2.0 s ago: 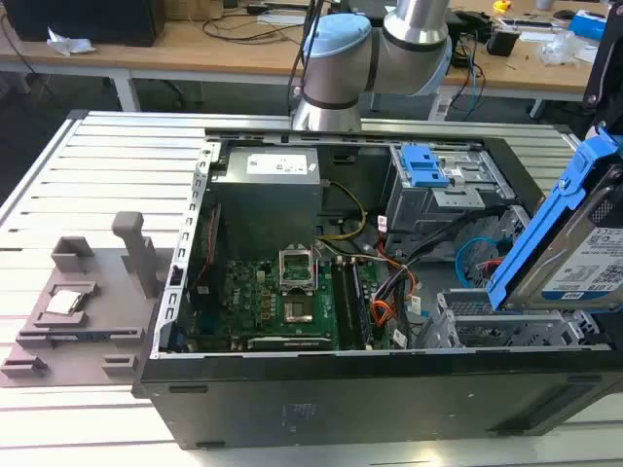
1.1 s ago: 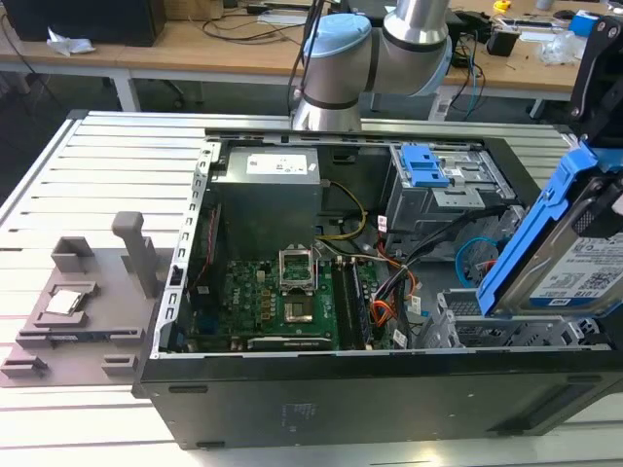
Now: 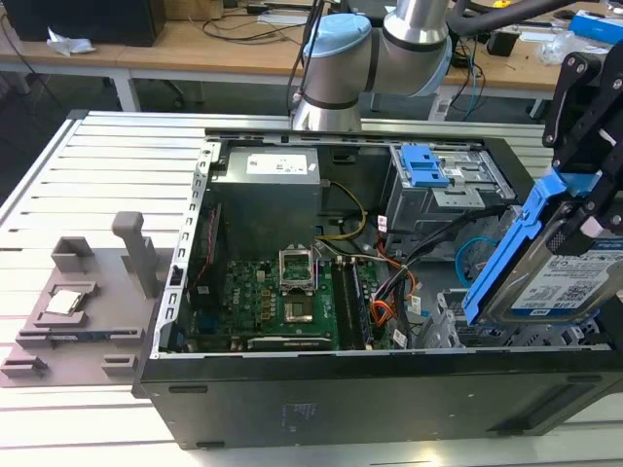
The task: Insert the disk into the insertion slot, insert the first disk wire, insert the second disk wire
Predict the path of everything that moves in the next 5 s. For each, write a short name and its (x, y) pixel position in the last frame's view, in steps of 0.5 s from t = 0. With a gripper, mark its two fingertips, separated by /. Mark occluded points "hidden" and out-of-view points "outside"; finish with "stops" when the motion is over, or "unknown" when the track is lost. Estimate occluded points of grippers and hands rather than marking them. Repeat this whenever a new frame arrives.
hard disk in blue caddy: (572, 252) (561, 245) (553, 244) (547, 250) (541, 256) (536, 262) (528, 271) (518, 281) (512, 287) (495, 318) (489, 331)
gripper: (547, 211)/(565, 238) (535, 204)/(552, 229) (528, 205)/(544, 230) (521, 209)/(536, 233) (517, 213)/(532, 237) (510, 224)/(524, 248) (503, 237)/(516, 260) (497, 247)/(509, 270) (493, 252)/(505, 276) stops

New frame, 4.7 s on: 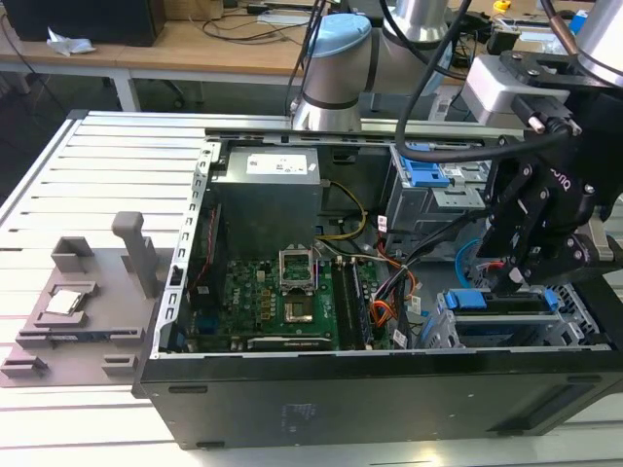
gripper: (491, 249)/(506, 279) (493, 255)/(504, 275) (498, 264)/(498, 265) (498, 265)/(498, 265) (498, 265)/(498, 265) (498, 265)/(499, 265) (521, 262)/(521, 262) (537, 249)/(538, 249) (534, 245)/(540, 254) (527, 246)/(540, 267) (516, 255)/(528, 275)

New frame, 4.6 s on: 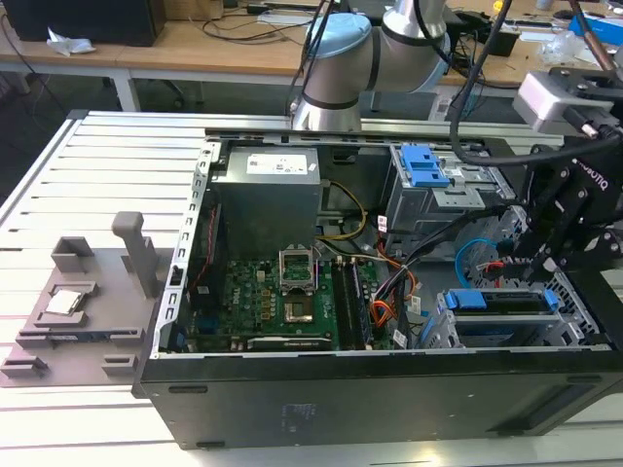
gripper: (525, 249)/(537, 269) (516, 255)/(528, 275) (518, 259)/(525, 271) (521, 265)/(524, 270) (525, 270)/(528, 275) (527, 273)/(530, 278) (525, 275)/(528, 280) (525, 276)/(528, 281) (526, 277)/(529, 282) stops

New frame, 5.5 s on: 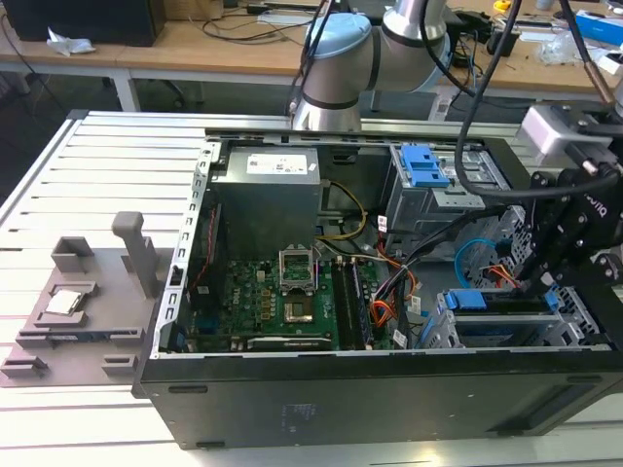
gripper: (529, 270)/(536, 281) (541, 261)/(543, 264) (550, 251)/(550, 252) (551, 249)/(552, 250) (551, 249)/(552, 249) (549, 247)/(553, 252) (544, 243)/(552, 254) (531, 237)/(538, 247) (511, 230)/(518, 240) (501, 234)/(508, 244) (499, 238)/(506, 248)

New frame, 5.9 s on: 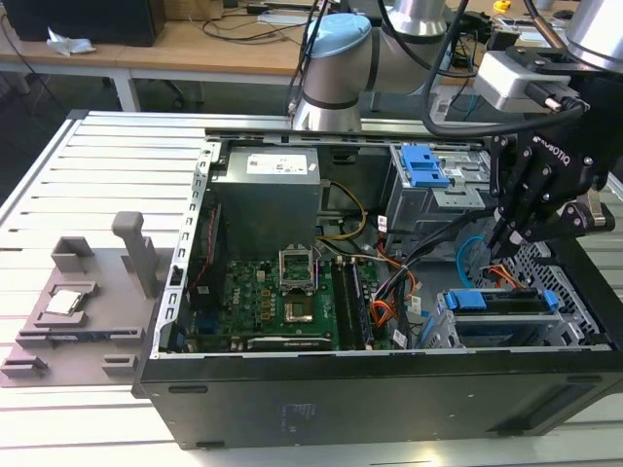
blue SATA data cable: (477, 255) (478, 258) (479, 262) (480, 266) (481, 269) stops
gripper: (501, 241)/(504, 245) (506, 252)/(509, 256) (510, 272)/(513, 277) (506, 272)/(509, 277) (507, 278)/(510, 283) (509, 278)/(512, 283) (510, 276)/(513, 281) (511, 278)/(514, 283) (510, 281)/(512, 285) (508, 282)/(511, 288) (510, 275)/(516, 286)

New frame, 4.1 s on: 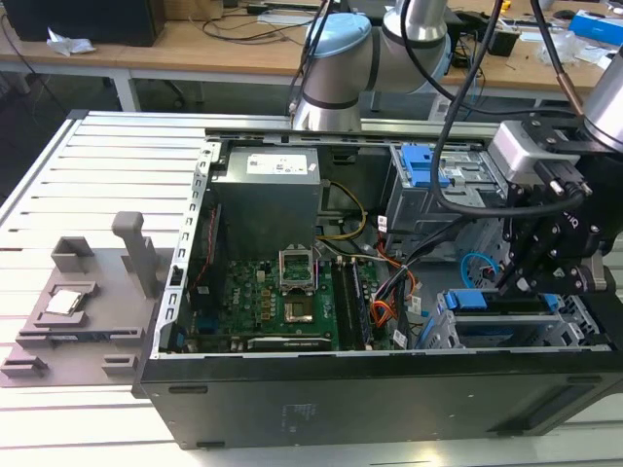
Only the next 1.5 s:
gripper: (509, 281)/(512, 286) (507, 281)/(512, 289) (512, 272)/(518, 283) (526, 260)/(526, 261)

